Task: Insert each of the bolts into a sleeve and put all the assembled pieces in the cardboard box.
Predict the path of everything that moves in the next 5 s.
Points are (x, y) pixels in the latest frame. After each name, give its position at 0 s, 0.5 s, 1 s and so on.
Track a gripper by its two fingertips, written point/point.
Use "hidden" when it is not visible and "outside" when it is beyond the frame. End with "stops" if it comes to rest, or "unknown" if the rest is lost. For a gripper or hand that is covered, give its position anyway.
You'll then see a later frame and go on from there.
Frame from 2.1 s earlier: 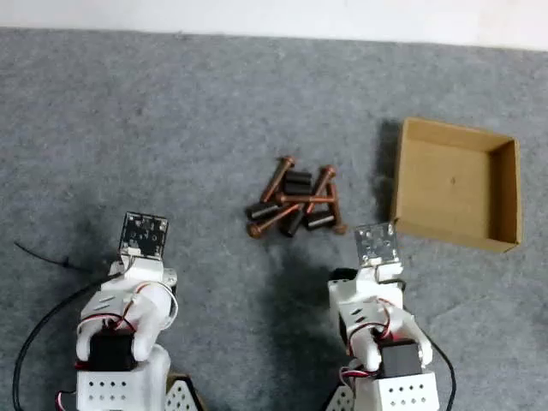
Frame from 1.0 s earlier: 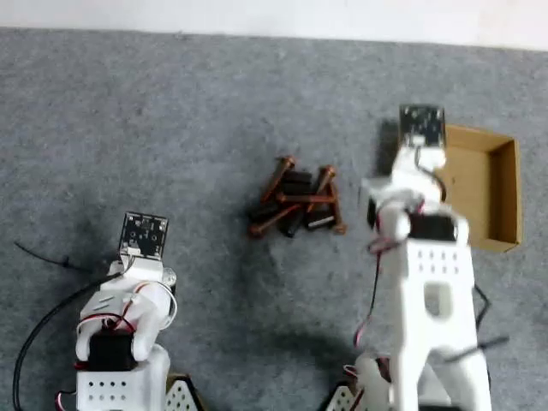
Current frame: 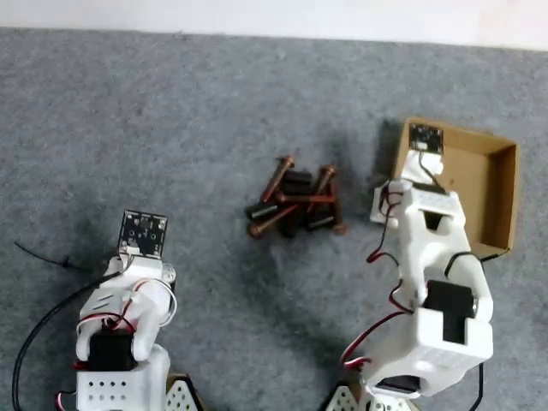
cardboard box: (455, 185) (473, 183) (470, 183) stops
right gripper: (394, 193)/(403, 194) (407, 194)/(417, 195) (383, 195)/(402, 193) (343, 189)/(363, 185) (323, 203)/(343, 196) (306, 216)/(328, 207) (305, 229)/(326, 217) (304, 241)/(325, 228) (306, 242)/(326, 231) (310, 237)/(331, 232) (311, 235)/(333, 235)

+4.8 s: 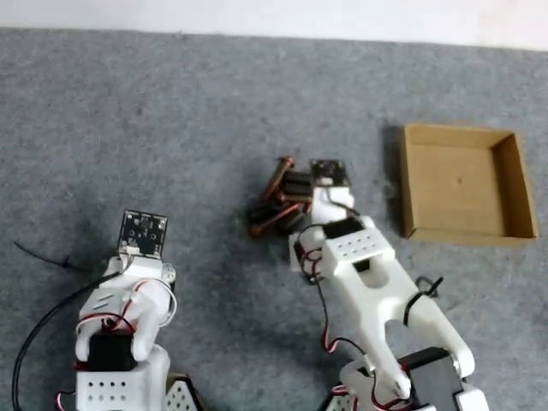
black sleeve: hidden hidden hidden hidden hidden hidden hidden hidden (336, 252) (353, 247) (356, 248)
left gripper: (147, 265)/(154, 265) (147, 265)/(154, 265) (147, 265)/(154, 265) (147, 265)/(154, 265) (147, 265)/(154, 265) (147, 265)/(154, 265) (147, 265)/(154, 265) (141, 261)/(148, 262) (131, 258)/(137, 258) (138, 238)/(145, 243) (205, 189)/(214, 211)
right gripper: (311, 235)/(333, 234) (311, 236)/(334, 236) (311, 238)/(333, 238) (311, 238)/(332, 237) (312, 229)/(332, 228) (309, 228)/(330, 227) (316, 228)/(329, 227) (319, 233)/(332, 233) (325, 246)/(337, 243) (345, 241)/(358, 237) (347, 242)/(360, 238)

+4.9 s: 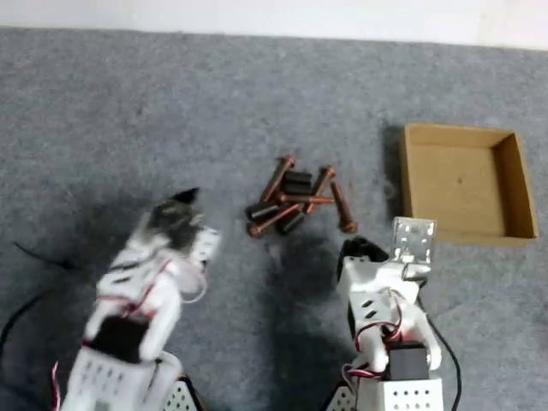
copper bolt: (305, 199) (305, 199) (305, 199) (303, 200) (301, 202) (291, 201) (278, 205) (266, 204) (252, 195) (244, 191) (245, 193)
copper bolt: (277, 179) (277, 179) (277, 179) (277, 179) (277, 179) hidden hidden hidden hidden (268, 173) (268, 173)
copper bolt: (273, 220) (273, 220) (273, 220) (273, 220) (273, 220) (269, 223) (264, 229) stops
black sleeve: (356, 247) (356, 249) (355, 249) (355, 249) (355, 249) (355, 249) (355, 249) (340, 246) (315, 240) (294, 238) (277, 242)
black sleeve: (290, 222) (290, 222) (290, 222) (290, 222) (290, 222) (283, 227) (269, 238) (262, 243) stops
left gripper: (196, 188)/(203, 214) (240, 192)/(258, 197) (268, 193)/(293, 186) (272, 195)/(295, 186) (274, 198)/(294, 189) (276, 200)/(289, 193) (271, 202)/(282, 198) (261, 202)/(272, 199) (248, 199)/(260, 197) (241, 198)/(254, 197) (244, 199)/(256, 198)
right gripper: (348, 241)/(360, 238) (347, 243)/(359, 239) (346, 243)/(359, 239) (346, 243)/(359, 239) (346, 243)/(359, 239) (346, 243)/(359, 239) (345, 243)/(358, 239) (330, 239)/(342, 234) (305, 232)/(317, 225) (283, 230)/(295, 221) (266, 235)/(277, 226)

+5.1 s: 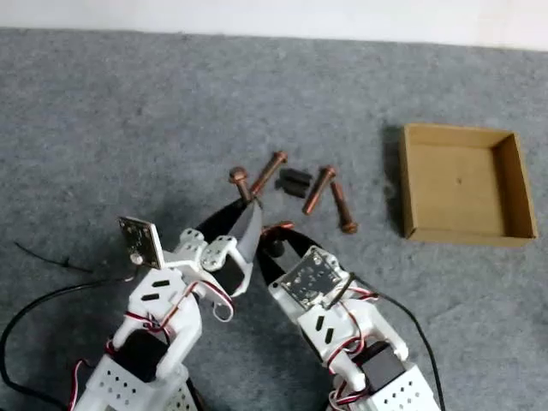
copper bolt: (246, 193) (249, 192) (254, 195) (262, 203) (263, 204) (260, 200) (270, 208) (269, 210) (265, 208) (265, 217) (265, 228)
black sleeve: (274, 243) (275, 244) (276, 245) (279, 247) (280, 247) (279, 247) (283, 252) (282, 254) stops
left gripper: (244, 199)/(256, 199) (247, 197)/(259, 198) (252, 199)/(265, 200) (260, 207)/(272, 209) (260, 208)/(273, 210) (258, 205)/(270, 206) (267, 214)/(279, 216) (266, 216)/(278, 218) (261, 214)/(274, 216) (262, 222)/(274, 224) (263, 231)/(276, 233)
right gripper: (262, 236)/(274, 227) (263, 237)/(275, 227) (265, 238)/(277, 228) (268, 239)/(281, 229) (269, 239)/(282, 229) (268, 239)/(280, 229) (273, 245)/(287, 236) stops

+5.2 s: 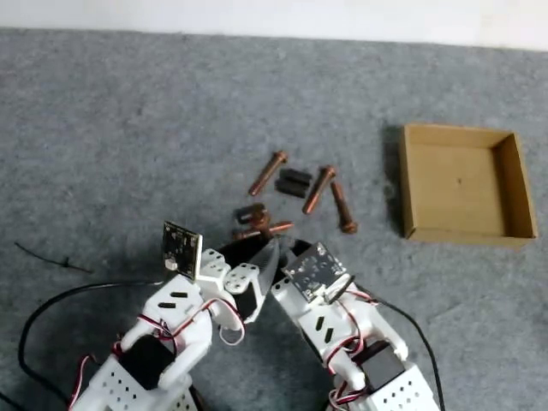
copper bolt: (265, 232) (286, 236) hidden hidden hidden hidden (451, 198) stops
black sleeve: (279, 255) (288, 244) hidden hidden hidden hidden (454, 192) stops
black sleeve: (295, 176) (295, 176) (295, 176) (295, 176) (295, 176) (295, 176) (295, 176) hidden hidden hidden (283, 169)
black sleeve: (291, 188) (291, 188) (291, 188) (291, 188) (291, 188) hidden hidden hidden hidden hidden (281, 178)
left gripper: (264, 235)/(277, 237) (227, 217)/(272, 206) (207, 209)/(243, 200) (192, 203)/(209, 200) (183, 199)/(188, 200) stops
right gripper: (271, 249)/(285, 239) (279, 238)/(294, 229) (337, 219)/(351, 214) (406, 197)/(420, 198) (423, 184)/(438, 187) (363, 184)/(379, 182) (302, 183)/(321, 177) (289, 187)/(306, 177) stops

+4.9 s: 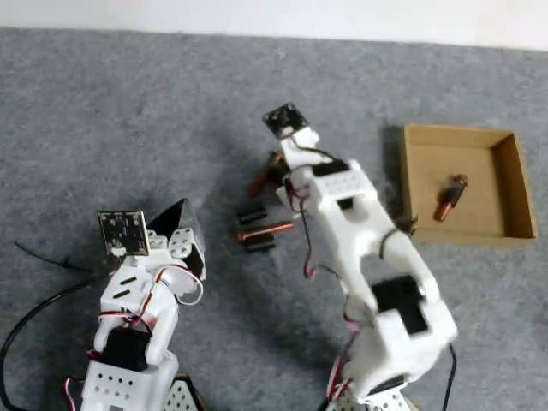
black sleeve: (283, 169) (283, 169) (283, 169) (283, 169) (283, 169) hidden (334, 233) (349, 241) (363, 249) stops
left gripper: (183, 199)/(188, 200) (183, 199)/(188, 200) (183, 199)/(188, 200) (183, 199)/(188, 200) (183, 199)/(188, 200) (183, 199)/(188, 200) (194, 195)/(200, 197) (249, 191)/(262, 196) (305, 187)/(324, 195) (307, 185)/(330, 194) (314, 187)/(329, 193)
right gripper: (287, 182)/(304, 172) (296, 199)/(315, 188) (287, 173)/(304, 161) (288, 174)/(301, 164) (293, 174)/(303, 167) (310, 189)/(321, 184) (328, 226)/(339, 220) (342, 235)/(354, 229) (356, 243)/(368, 238) stops

